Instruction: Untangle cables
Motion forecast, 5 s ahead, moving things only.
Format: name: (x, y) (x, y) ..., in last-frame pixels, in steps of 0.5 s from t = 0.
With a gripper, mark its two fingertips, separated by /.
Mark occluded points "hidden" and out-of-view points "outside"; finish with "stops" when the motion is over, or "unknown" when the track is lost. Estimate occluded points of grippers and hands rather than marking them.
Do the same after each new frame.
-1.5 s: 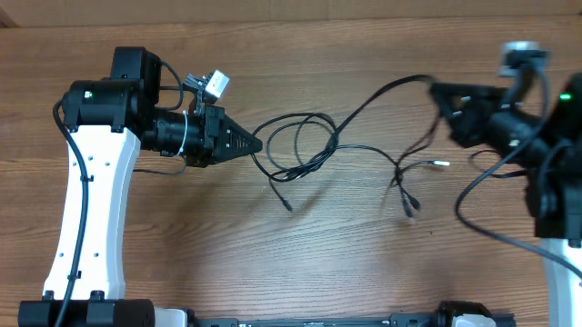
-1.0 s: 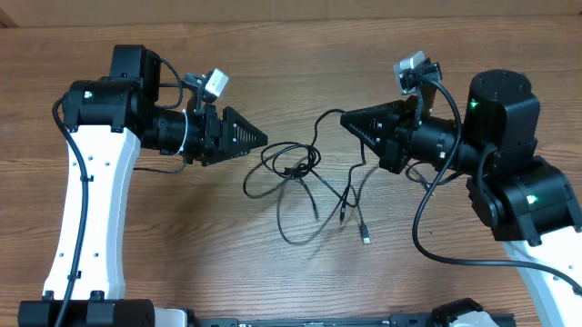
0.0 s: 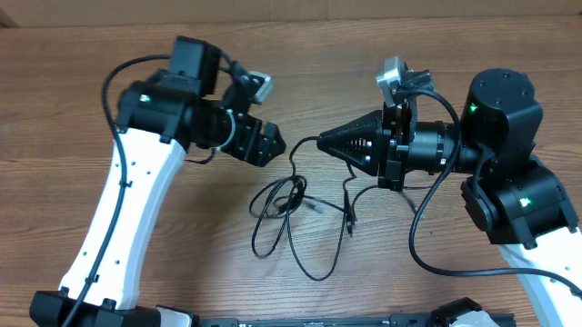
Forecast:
thick black cable: (294, 195) (302, 187) (310, 178) (309, 176) (305, 175) (302, 174) (282, 183) (262, 191) (249, 197) stops
thin black USB cable: (316, 221) (323, 213) (330, 205) (328, 205) (324, 206) (320, 208) (322, 214) (324, 220) stops
robot's left gripper: (254, 135)/(286, 149) (251, 139)/(277, 159) (276, 154)/(294, 183) (273, 149)/(292, 178) (278, 158)/(291, 177) (276, 168)/(277, 170) (237, 162)/(239, 162) (238, 164)/(241, 164) (242, 171)/(247, 172) (232, 174)/(243, 178) (231, 177)/(242, 175)
robot's right gripper: (320, 143)/(320, 143) (340, 126)/(340, 126) (339, 118)/(339, 118) (338, 118)/(338, 117) (342, 121)/(342, 121) (346, 134)/(346, 134) (398, 104)/(398, 102) (403, 79)/(401, 76) (363, 117)/(357, 99) (322, 152)/(349, 116) (278, 168)/(293, 121)

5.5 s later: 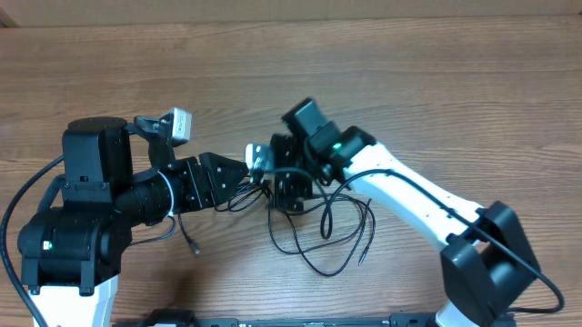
thick black cable: (249, 197) (249, 197) (251, 193) (267, 142) (279, 105) (273, 123) (282, 116) (290, 116) (285, 118) (277, 117) (270, 116)
thin black USB cable: (326, 224) (326, 224) (325, 223) (315, 194) (304, 177) (293, 205) (293, 199) (292, 195) (291, 193) (285, 191) (276, 189)
robot's left gripper: (224, 173)/(246, 167) (222, 175)/(248, 167) (221, 167)/(249, 160) (217, 166)/(246, 159) (207, 164)/(244, 155) (211, 163)/(247, 154) (239, 126)/(275, 133) (239, 113)/(275, 122) (243, 109)/(279, 118) (237, 112)/(274, 119) (237, 112)/(273, 118)
robot's right gripper: (267, 207)/(266, 163) (252, 224)/(239, 180) (232, 185)/(232, 185) (262, 93)/(262, 93) (281, 77)/(281, 77) (275, 113)/(275, 113) (279, 103)/(279, 103) (293, 94)/(293, 94) (268, 103)/(268, 103) (263, 105)/(263, 105) (258, 98)/(258, 98)

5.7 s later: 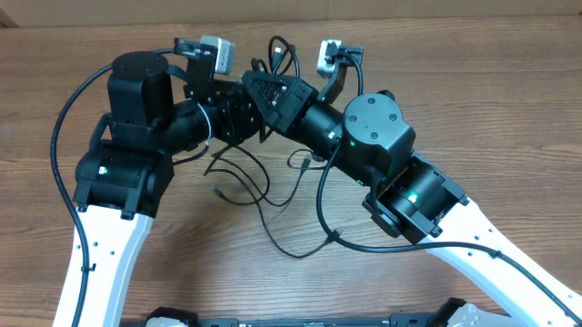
thick black cable: (261, 114) (252, 114) (242, 114) (233, 114) (231, 138) (230, 163) (233, 169) (242, 163) (254, 155) (257, 150) (248, 150)
thin black USB cable: (264, 186) (260, 187) (256, 188) (252, 189) (252, 209) (253, 229) (253, 236) (255, 232) (259, 225) (264, 220) (269, 218)
robot's left gripper: (258, 90)/(272, 94) (255, 91)/(256, 92) (238, 94)/(239, 94) (241, 99)/(242, 99) (226, 143)/(228, 142) (219, 161)/(220, 160) (230, 164)/(232, 163) (225, 160)/(228, 159) (220, 149)/(224, 147) (216, 150)/(226, 146) (202, 153)/(220, 146)
robot's right gripper: (248, 80)/(248, 80) (262, 73)/(262, 73) (364, 69)/(364, 69) (307, 105)/(331, 101) (258, 159)/(273, 139) (235, 186)/(247, 160) (241, 168)/(241, 168) (260, 140)/(260, 140) (285, 130)/(285, 130) (265, 114)/(265, 114) (247, 129)/(247, 129)

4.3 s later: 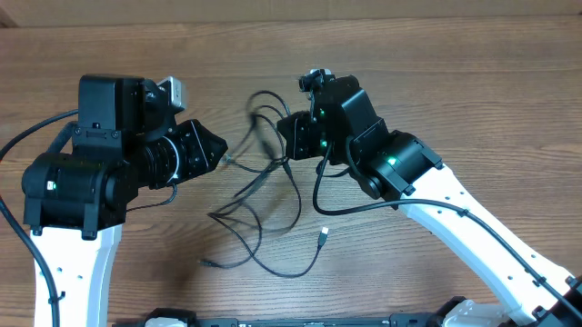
thick black cable: (261, 150) (252, 150) (250, 160) (255, 178) (261, 186) (265, 184) (273, 183) (278, 181) (265, 169) (255, 160) (255, 153)
thin black USB cable: (262, 221) (267, 219) (271, 220) (274, 232) (276, 239) (282, 238) (301, 236) (307, 235) (301, 229) (296, 225) (293, 222)
robot's left gripper: (218, 149)/(225, 146) (205, 154)/(223, 147) (204, 149)/(223, 143) (210, 141)/(232, 133) (217, 163)/(255, 143) (216, 162)/(253, 143) (223, 158)/(247, 144) (254, 153)/(270, 140) (244, 135)/(244, 135) (230, 129)/(230, 128) (234, 121)/(234, 121)
robot's right gripper: (281, 125)/(281, 125) (251, 123)/(251, 123) (244, 141)/(244, 141) (257, 177)/(257, 177) (265, 173)/(265, 173) (258, 157)/(258, 157) (262, 145)/(262, 145) (267, 139)/(267, 139) (276, 145)/(276, 145) (287, 159)/(287, 158) (289, 169)/(292, 163)

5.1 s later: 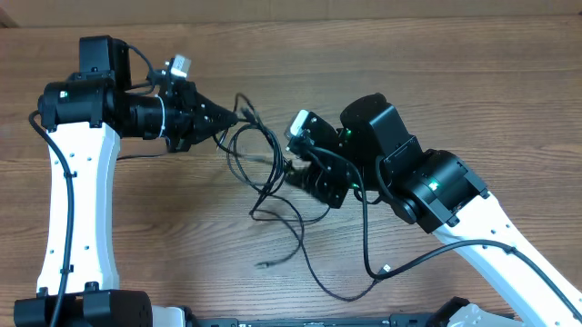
thick black cable: (255, 152) (255, 166) (250, 166) (244, 155) (237, 152) (229, 154) (225, 156) (218, 157) (226, 146) (253, 124) (232, 160)
thin black USB cable: (292, 221) (289, 225) (288, 222) (285, 217) (279, 216) (274, 221) (272, 220) (268, 219) (272, 214) (286, 203) (277, 217)
robot's left gripper: (237, 117)/(237, 117) (245, 106)/(245, 106) (246, 104)/(246, 104) (233, 83)/(233, 83) (229, 82)/(229, 82) (227, 73)/(227, 73) (227, 72)/(227, 72) (228, 76)/(228, 76) (228, 80)/(228, 80) (225, 88)/(225, 88) (222, 94)/(222, 94)
robot's right gripper: (286, 183)/(300, 157) (279, 189)/(306, 145) (278, 166)/(320, 145) (269, 142)/(311, 138) (255, 128)/(281, 135) (240, 159)/(249, 160) (234, 159)/(247, 162) (224, 156)/(237, 161) (228, 155)/(228, 155) (284, 114)/(284, 114) (348, 99)/(348, 99)

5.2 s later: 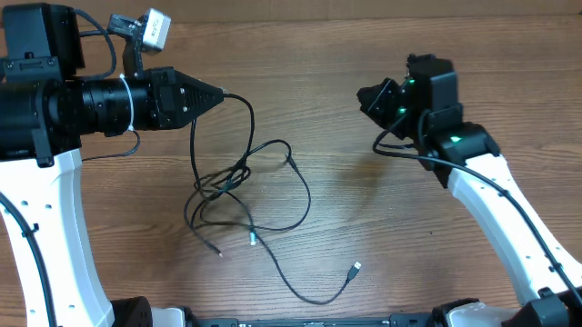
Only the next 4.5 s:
thick black cable: (224, 174) (227, 169) (216, 176) (227, 180) (236, 183) (236, 181) (233, 181) (226, 179) (233, 178) (248, 177)
robot's left gripper: (221, 95)/(221, 95) (218, 96)/(218, 96) (204, 110)/(204, 110) (217, 115)/(217, 115) (243, 119)/(243, 119) (241, 117)/(242, 116) (242, 116)/(242, 115) (223, 118)/(233, 111) (212, 130)/(231, 120) (215, 149)/(237, 138)
robot's right gripper: (359, 95)/(360, 96) (298, 139)/(311, 133) (277, 188)/(281, 166) (287, 178)/(309, 144) (302, 152)/(306, 145) (294, 169)/(308, 145) (290, 155)/(290, 155) (277, 171)/(277, 171) (260, 171)/(260, 171) (297, 134)/(297, 134)

